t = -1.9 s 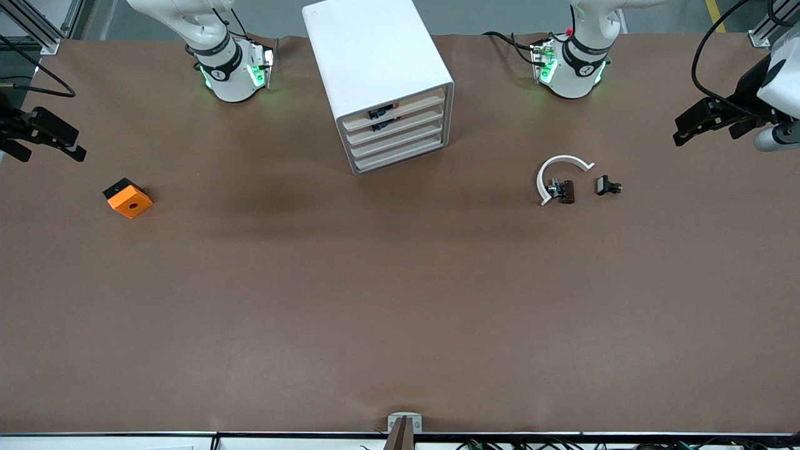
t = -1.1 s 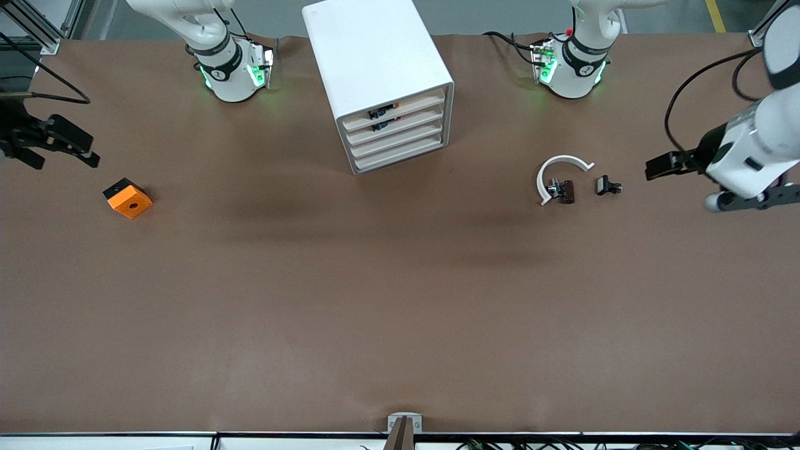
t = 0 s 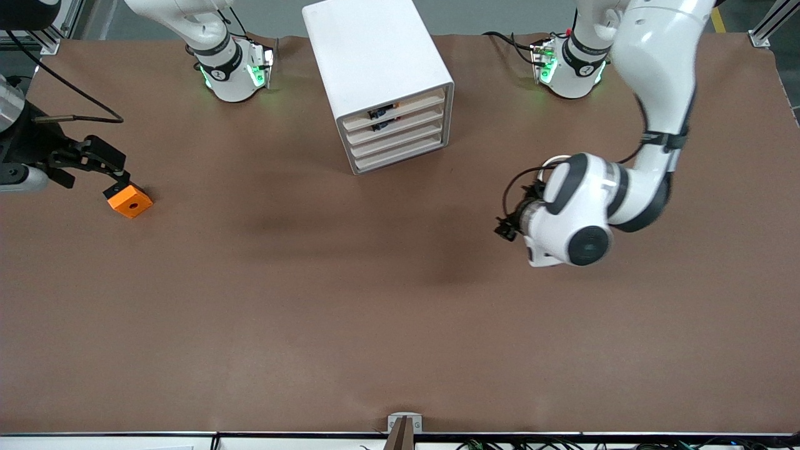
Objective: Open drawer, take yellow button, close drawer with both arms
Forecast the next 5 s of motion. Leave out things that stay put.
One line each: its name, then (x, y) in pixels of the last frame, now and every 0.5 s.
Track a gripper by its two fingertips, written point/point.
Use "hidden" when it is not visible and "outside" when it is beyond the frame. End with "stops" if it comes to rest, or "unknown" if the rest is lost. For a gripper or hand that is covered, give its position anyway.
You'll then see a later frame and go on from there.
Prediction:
white top drawer: (381, 70) (381, 70) (381, 70) (381, 70) (385, 79) (395, 103) (403, 124) (405, 129) stops
yellow button with dark body: (384, 110) (384, 110) (384, 110) (384, 110) (387, 118) (397, 140) (405, 159) (407, 164) stops
robot's left gripper: (498, 218)/(519, 189) (434, 186)/(439, 153) (411, 136)/(413, 106) (404, 121)/(404, 99) (403, 106)/(403, 102) (422, 146)/(422, 143) (424, 167)/(425, 154) (453, 217)/(455, 185) (489, 244)/(498, 209) (519, 265)/(533, 229) (516, 262)/(545, 234)
robot's right gripper: (78, 183)/(128, 180) (154, 146)/(200, 157) (231, 114)/(272, 134) (290, 111)/(325, 135) (321, 134)/(353, 161) (339, 145)/(369, 173) (359, 151)/(384, 181) (372, 153)/(396, 182) (378, 161)/(403, 190) (389, 153)/(414, 179) (394, 160)/(410, 177)

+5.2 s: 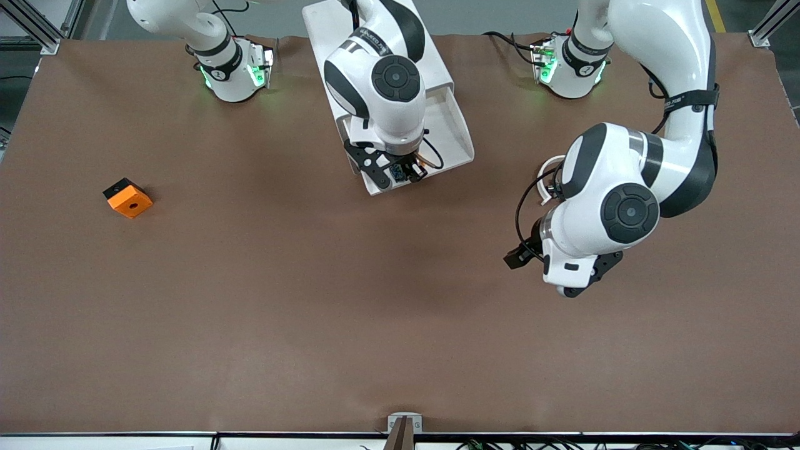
white top drawer: (406, 131) (406, 131) (406, 131) (393, 99) (381, 70) stops
yellow button with dark body: (408, 166) (397, 167) (266, 173) (162, 230) (150, 258) (142, 269) stops
robot's left gripper: (513, 256)/(544, 231) (471, 234)/(503, 216) (430, 197)/(464, 184) (393, 159)/(426, 147) (380, 136)/(412, 124) (386, 150)/(417, 134) (471, 230)/(500, 206) (554, 261)/(586, 237) (625, 227)/(666, 209) (671, 170)/(723, 166) (673, 129)/(726, 127)
robot's right gripper: (396, 164)/(408, 176) (386, 164)/(397, 177) (250, 173)/(267, 183) (134, 242)/(153, 243) (140, 264)/(158, 263) (130, 276)/(146, 273) (134, 277)/(150, 274) (135, 276)/(150, 274) (132, 278)/(153, 274) (113, 285)/(149, 279) (101, 269)/(140, 264)

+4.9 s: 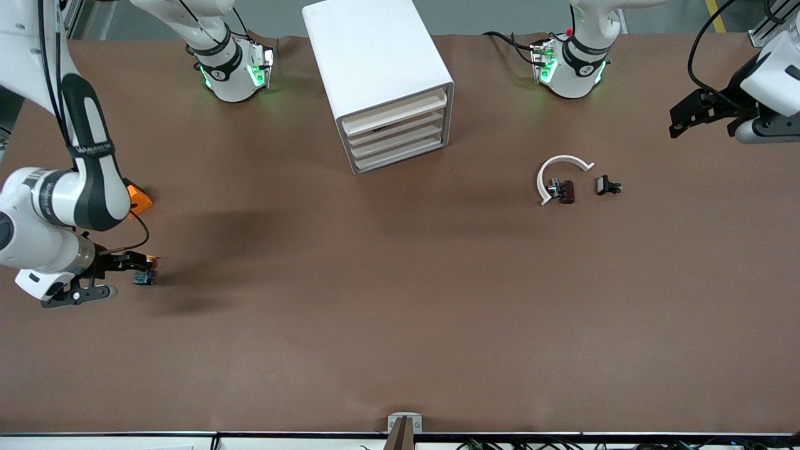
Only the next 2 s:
robot's right gripper: (104, 275)/(142, 268) (104, 243)/(147, 241) (89, 198)/(134, 196) (87, 179)/(134, 178) (68, 156)/(117, 155)

